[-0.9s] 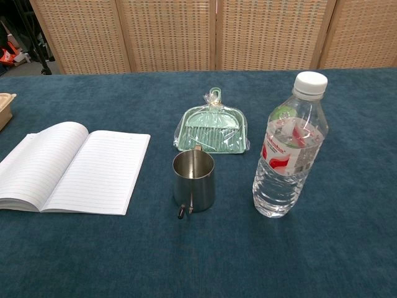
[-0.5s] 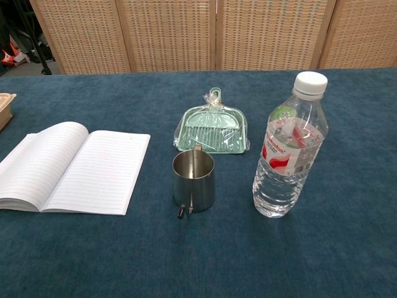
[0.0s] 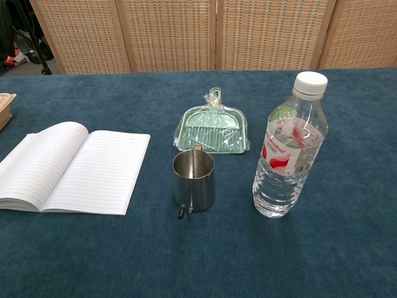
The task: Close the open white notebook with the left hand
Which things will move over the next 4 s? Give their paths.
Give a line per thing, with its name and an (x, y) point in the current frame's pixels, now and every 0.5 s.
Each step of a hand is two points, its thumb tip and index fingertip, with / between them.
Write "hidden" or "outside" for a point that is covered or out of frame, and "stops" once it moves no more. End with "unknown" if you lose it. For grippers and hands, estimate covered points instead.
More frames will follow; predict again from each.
white lined notebook: (69, 169) (69, 169) (69, 169) (69, 169) (69, 169) (69, 169) (74, 160) (86, 138) (112, 160)
left robot hand: outside outside (0, 210)/(19, 135) (0, 210)/(33, 136) (3, 211)/(43, 139) (7, 213)/(47, 141) (15, 188)/(50, 130) (37, 161)/(64, 94) (46, 156)/(63, 64)

